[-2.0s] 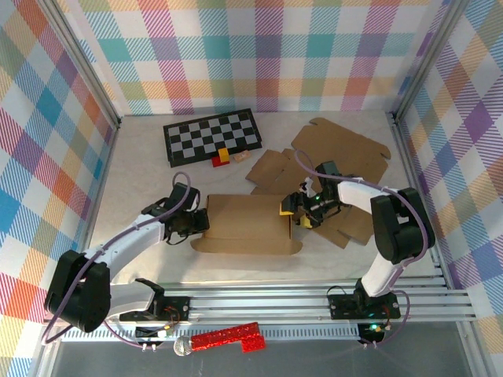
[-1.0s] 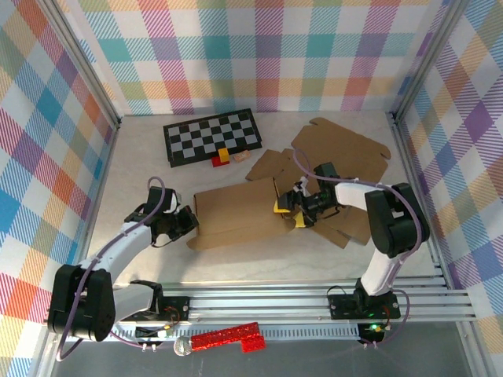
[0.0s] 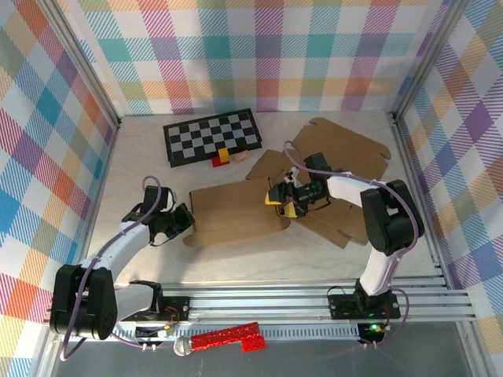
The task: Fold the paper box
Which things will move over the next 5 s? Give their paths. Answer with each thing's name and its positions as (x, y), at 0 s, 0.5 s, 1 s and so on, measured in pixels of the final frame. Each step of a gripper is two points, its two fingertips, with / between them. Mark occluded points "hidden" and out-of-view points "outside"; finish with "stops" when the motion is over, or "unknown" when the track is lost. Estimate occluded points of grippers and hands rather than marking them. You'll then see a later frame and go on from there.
brown cardboard box: (236, 212) (235, 211) (231, 207) (225, 204) (221, 208) (220, 209) (223, 210) (223, 199) (218, 201) (222, 200) (227, 202)
robot's left gripper: (192, 223)/(192, 223) (192, 223)/(192, 223) (189, 222)/(189, 222) (177, 228)/(185, 221) (171, 219)/(184, 211) (177, 210)/(198, 210) (169, 225)/(185, 215) (186, 213)/(186, 213) (182, 220)/(182, 220) (185, 221)/(185, 221) (191, 224)/(191, 224)
robot's right gripper: (267, 202)/(280, 212) (268, 205)/(280, 216) (264, 202)/(273, 211) (263, 194)/(268, 200) (263, 196)/(267, 201) (261, 193)/(271, 205) (258, 192)/(270, 207) (258, 197)/(271, 212) (260, 184)/(274, 197) (257, 178)/(272, 189) (261, 183)/(276, 191)

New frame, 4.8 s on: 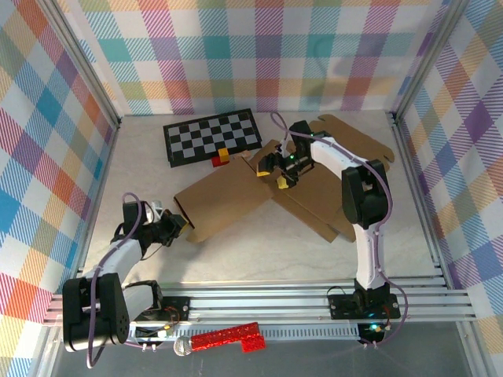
brown cardboard box: (224, 199) (231, 207) (231, 209) (233, 206) (229, 204) (227, 203) (228, 203) (230, 201) (231, 199) (235, 206) (242, 218)
robot's left gripper: (188, 222)/(188, 222) (185, 225)/(190, 218) (181, 226)/(190, 216) (196, 221)/(196, 221) (191, 226)/(191, 226) (192, 227)/(192, 227) (194, 226)/(194, 226) (197, 224)/(197, 224) (181, 213)/(191, 204) (203, 176)/(219, 180) (238, 209)/(244, 231)
robot's right gripper: (258, 176)/(273, 185) (268, 202)/(280, 208) (269, 205)/(281, 210) (269, 203)/(282, 209) (268, 189)/(284, 197) (260, 186)/(275, 196) (258, 190)/(271, 199) (260, 187)/(269, 194) (262, 190)/(269, 199) (272, 199)/(278, 212) (281, 219)/(286, 232)

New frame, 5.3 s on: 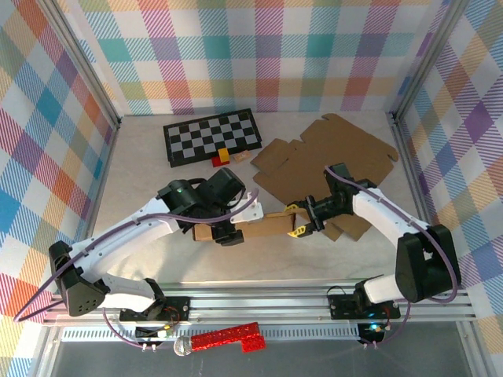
robot's left gripper: (236, 212)/(240, 236) (239, 216)/(242, 242) (245, 217)/(247, 234) (242, 216)/(246, 231) (238, 215)/(244, 232) (238, 214)/(244, 232) (237, 215)/(242, 228) (231, 219)/(234, 234) stops
robot's right gripper: (283, 218)/(288, 232) (284, 221)/(289, 234) (290, 210)/(297, 230) (315, 186)/(324, 206) (289, 207)/(303, 221) (286, 210)/(297, 221) (284, 197)/(297, 204) (287, 188)/(299, 187) (278, 202)/(288, 198) (284, 208)/(291, 205) (287, 206)/(290, 204)

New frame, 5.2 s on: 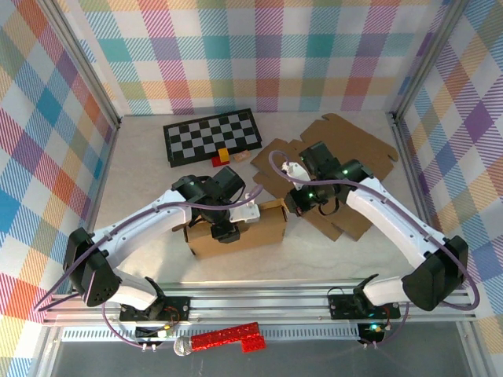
robot's left gripper: (231, 221)/(234, 235) (230, 220)/(234, 236) (230, 218)/(235, 234) (231, 218)/(235, 233) (229, 212)/(236, 230) (222, 194)/(238, 213) (164, 205)/(184, 209) (159, 219)/(177, 221) (175, 218)/(179, 218) (179, 216)/(179, 216) (182, 215)/(182, 215)

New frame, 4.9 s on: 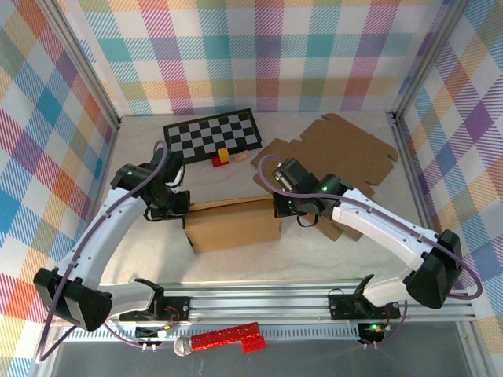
robot's left gripper: (182, 214)/(182, 214) (183, 216)/(183, 216) (184, 221)/(184, 221) (186, 223)/(186, 223) (186, 224)/(186, 223) (184, 228)/(189, 227) (178, 231)/(192, 222) (186, 231)/(194, 226) stops
robot's right gripper: (279, 205)/(280, 205) (280, 205)/(280, 205) (280, 207)/(280, 207) (273, 209)/(290, 214) (277, 196)/(287, 218) (278, 206)/(283, 219) (281, 213)/(285, 223) (280, 214)/(284, 224) (282, 206)/(293, 228) (280, 203)/(288, 230) (271, 194)/(274, 208)

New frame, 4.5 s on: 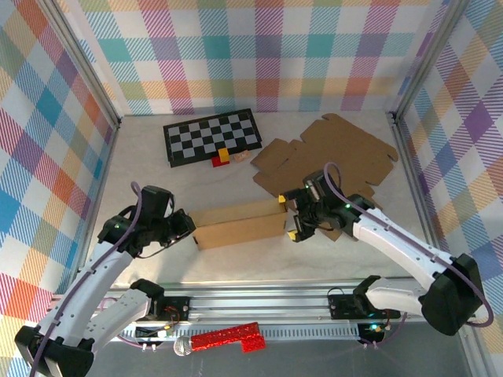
brown cardboard box: (238, 223) (227, 221) (218, 218) (220, 214) (225, 217) (216, 216) (186, 210) (158, 201) (154, 200) stops
stack of flat cardboard blanks: (325, 176) (325, 176) (325, 176) (325, 176) (325, 176) (325, 176) (325, 176) (325, 176) (324, 181) (325, 195) (328, 203)
robot's left gripper: (191, 229)/(192, 228) (187, 229)/(191, 227) (171, 230)/(180, 223) (179, 245)/(187, 239) (177, 231)/(186, 224) (187, 212)/(197, 204) (186, 213)/(195, 205) (189, 215)/(197, 207) (228, 209)/(236, 203) (244, 200)/(252, 191) (255, 210)/(261, 200)
robot's right gripper: (281, 203)/(288, 231) (271, 194)/(274, 208) (254, 194)/(256, 203) (265, 227)/(269, 235) (271, 206)/(283, 221) (255, 208)/(272, 215) (212, 204)/(225, 209) (203, 186)/(220, 194) (293, 167)/(305, 179) (295, 211)/(310, 220) (294, 208)/(308, 217)

